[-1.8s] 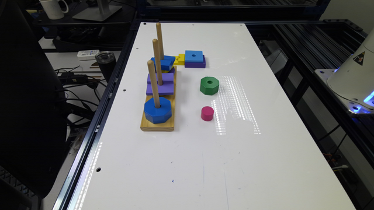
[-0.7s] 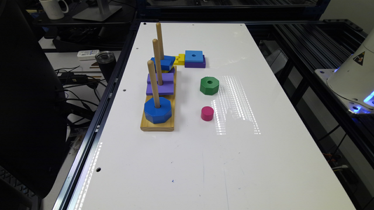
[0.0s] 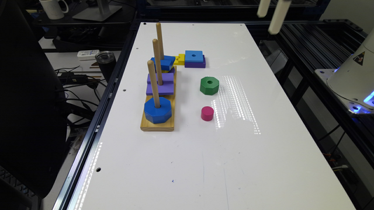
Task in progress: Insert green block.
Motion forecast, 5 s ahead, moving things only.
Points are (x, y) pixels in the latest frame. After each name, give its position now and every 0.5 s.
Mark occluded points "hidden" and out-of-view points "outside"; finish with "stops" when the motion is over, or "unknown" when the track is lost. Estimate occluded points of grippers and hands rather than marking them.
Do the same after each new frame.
gripper: (261, 23) (236, 48) (218, 64) (215, 67) (215, 67) (215, 67) (213, 77) (208, 79) (206, 85) stops

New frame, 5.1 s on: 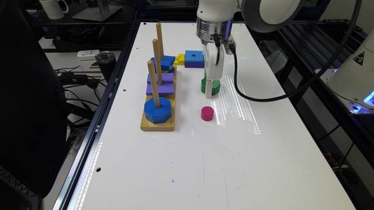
green octagonal block: (210, 86) (210, 86) (210, 86) (210, 86) (210, 86) (210, 81) (212, 69) (214, 54) (219, 37) (221, 23) (221, 17)
gripper: (206, 85) (206, 85) (206, 85) (206, 85) (206, 85) (205, 79) (206, 67) (210, 51) (214, 35) (215, 22) (215, 17)

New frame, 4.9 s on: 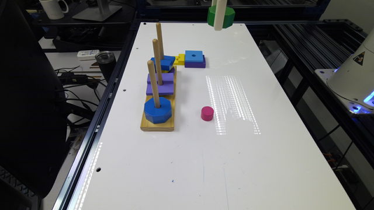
green octagonal block: (221, 17) (221, 16) (221, 16) (221, 17) (218, 20) (214, 23) (200, 30) (186, 39) (174, 45) (167, 49) (166, 50)
gripper: (215, 18) (215, 17) (215, 18) (215, 18) (214, 19) (207, 25) (193, 32) (179, 40) (168, 46) (163, 49) (162, 50)

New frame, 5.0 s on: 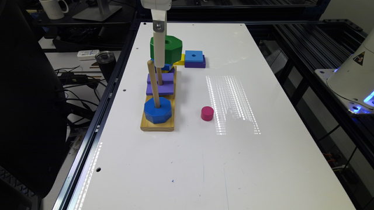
green octagonal block: (166, 50) (166, 50) (166, 50) (164, 50) (156, 50) (153, 51) (152, 53) (151, 55) (149, 55) (149, 57) (148, 58)
gripper: (162, 50) (162, 50) (163, 50) (159, 49) (151, 50) (149, 50) (149, 54) (149, 55) (146, 56) stops

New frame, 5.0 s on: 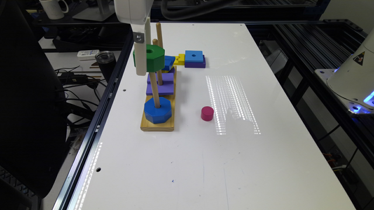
green octagonal block: (148, 58) (149, 61) (149, 63) (149, 63) (149, 64) (150, 64) (150, 65) (150, 67) (151, 71) (154, 89) (157, 103)
gripper: (146, 58) (145, 63) (145, 63) (145, 63) (145, 63) (146, 64) (147, 65) stops

